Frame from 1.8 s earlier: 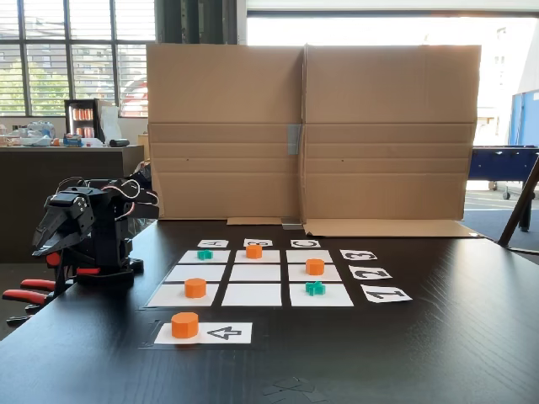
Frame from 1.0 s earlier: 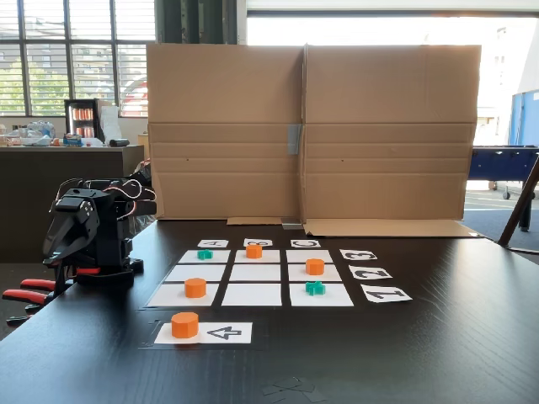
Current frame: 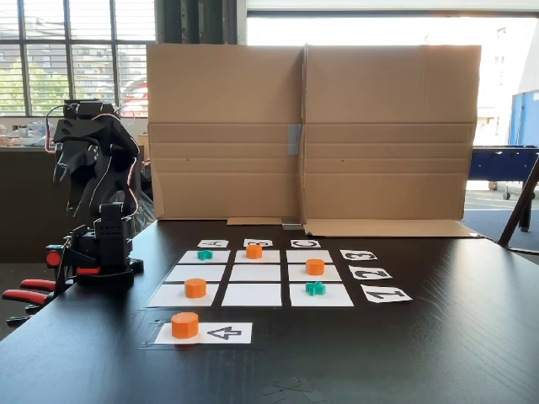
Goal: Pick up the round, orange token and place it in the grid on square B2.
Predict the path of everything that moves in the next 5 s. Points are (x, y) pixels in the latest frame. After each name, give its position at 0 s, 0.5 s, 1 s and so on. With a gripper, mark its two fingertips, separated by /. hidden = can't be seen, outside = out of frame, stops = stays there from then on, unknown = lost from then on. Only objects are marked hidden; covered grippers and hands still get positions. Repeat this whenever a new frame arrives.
round orange token: (184, 325) (184, 325) (184, 325) (184, 325) (184, 325) (184, 325) (184, 325) (184, 324) (185, 324) (183, 311) (174, 272)
black robot gripper: (70, 215)/(56, 185) (88, 226)/(87, 178) (113, 250)/(132, 212) (137, 274)/(177, 247) (156, 295)/(204, 277) (165, 308)/(214, 294) (169, 320)/(216, 308) (173, 321)/(206, 321) (174, 321)/(192, 331) (172, 308)/(191, 317) (163, 268)/(181, 276)

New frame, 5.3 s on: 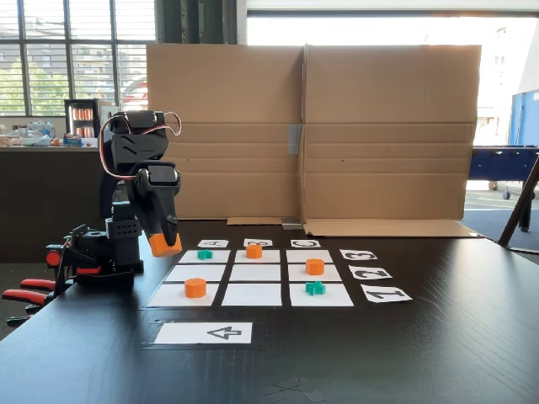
round orange token: (165, 244) (207, 218) (258, 204) (256, 221) (253, 245) (254, 261) (256, 267) stops
black robot gripper: (154, 238)/(171, 245) (195, 224)/(216, 215) (248, 212)/(269, 201) (246, 228)/(267, 220) (244, 252)/(265, 246) (244, 266)/(265, 262) (244, 267)/(280, 254) (244, 252)/(288, 205) (227, 216)/(230, 205) (93, 229)/(93, 224) (39, 257)/(42, 249)

